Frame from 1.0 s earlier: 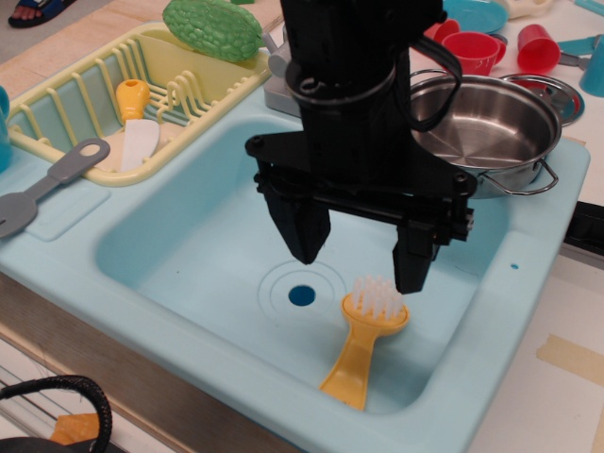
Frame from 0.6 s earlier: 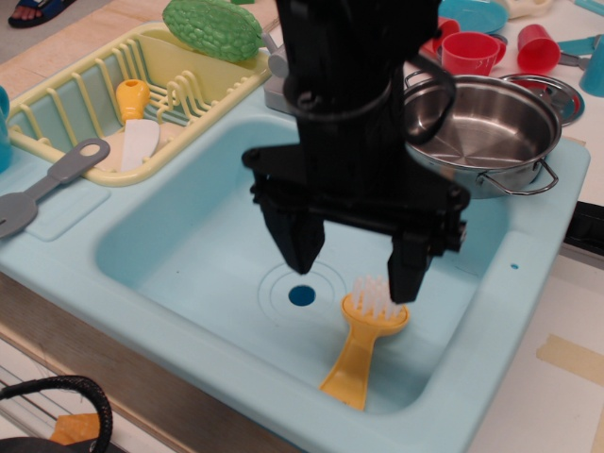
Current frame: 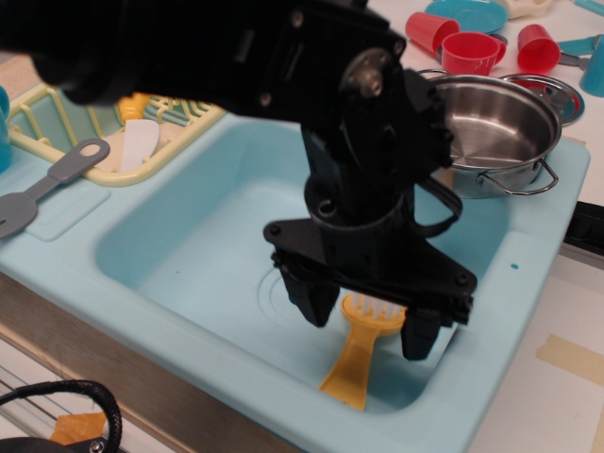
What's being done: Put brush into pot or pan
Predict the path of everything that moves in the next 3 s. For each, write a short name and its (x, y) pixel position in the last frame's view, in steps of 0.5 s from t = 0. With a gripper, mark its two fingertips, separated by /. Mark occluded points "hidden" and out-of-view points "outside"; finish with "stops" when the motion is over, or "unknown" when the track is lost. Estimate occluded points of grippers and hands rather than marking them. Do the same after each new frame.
yellow dish brush: (362, 343) (361, 342) (354, 339) (362, 340) (353, 306) (372, 201) (427, 86)
black robot gripper: (319, 326)/(415, 358) (326, 346)/(414, 374) (323, 353)/(406, 377) (340, 357)/(389, 369) (326, 328)/(374, 341) (342, 228)/(394, 241) (395, 116)/(447, 129)

